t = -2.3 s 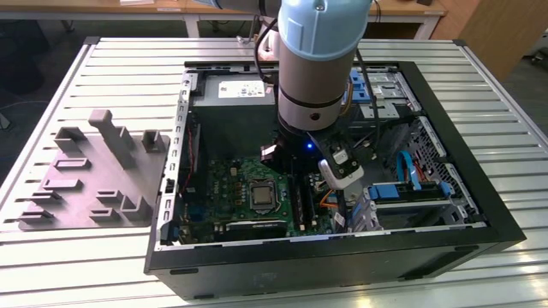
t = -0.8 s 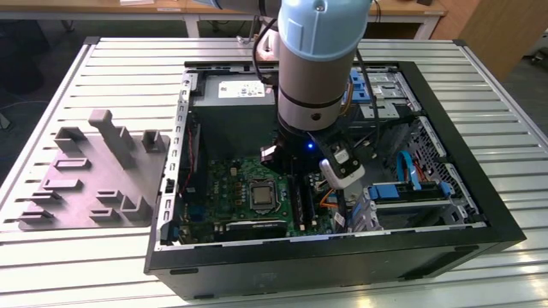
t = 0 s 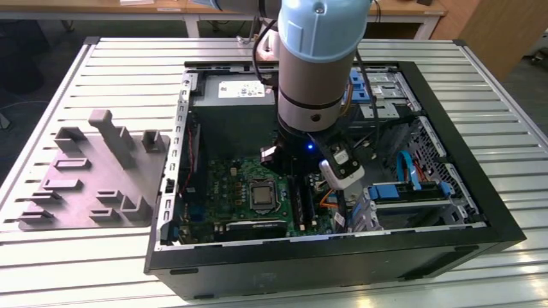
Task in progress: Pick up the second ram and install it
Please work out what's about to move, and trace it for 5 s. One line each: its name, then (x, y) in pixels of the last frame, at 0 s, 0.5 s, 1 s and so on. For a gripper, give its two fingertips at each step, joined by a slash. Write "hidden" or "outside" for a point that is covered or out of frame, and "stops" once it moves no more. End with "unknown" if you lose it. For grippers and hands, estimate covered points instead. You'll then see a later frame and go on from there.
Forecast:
gripper: (303, 185)/(302, 185) (303, 186)/(302, 186) (303, 187)/(302, 187) (303, 187)/(302, 187) (303, 187)/(302, 187) (303, 187)/(302, 187) (305, 187)/(300, 188) (305, 185)/(300, 186) (306, 180)/(301, 180) (307, 175)/(302, 176) (307, 175)/(302, 175)

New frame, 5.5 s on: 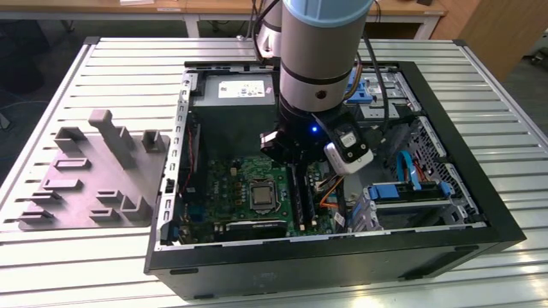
gripper: (307, 175)/(302, 175) (307, 175)/(302, 175) (305, 175)/(304, 175) (305, 175)/(304, 175) (304, 174)/(304, 174) (304, 172)/(304, 172) (304, 170)/(303, 170) (303, 167)/(303, 167) (302, 164)/(302, 164) stops

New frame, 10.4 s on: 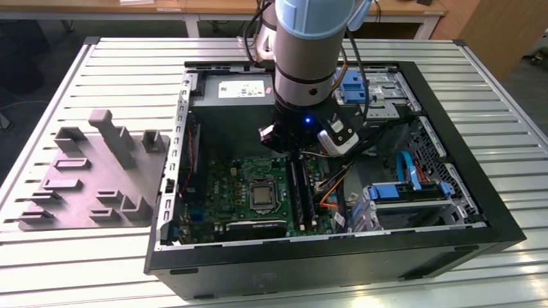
gripper: (298, 161)/(298, 161) (298, 161)/(298, 161) (298, 162)/(298, 162) (298, 162)/(298, 162) (298, 158)/(298, 158) (299, 155)/(299, 155) (299, 156)/(299, 156) (299, 159)/(299, 159) (300, 165)/(300, 165) (301, 171)/(301, 172) (302, 179)/(302, 179)

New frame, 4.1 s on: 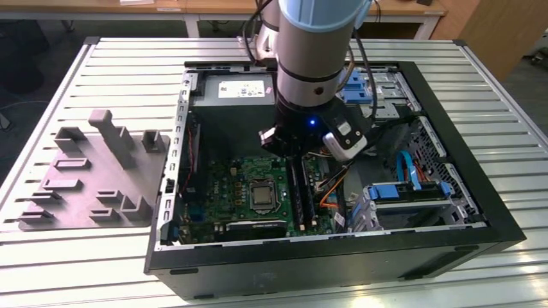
gripper: (300, 166)/(300, 166) (302, 173)/(301, 173) (303, 181)/(303, 181) (303, 186)/(303, 186) (304, 188)/(304, 188) (304, 191)/(303, 191) (303, 195)/(303, 195) (306, 198)/(305, 198) stops

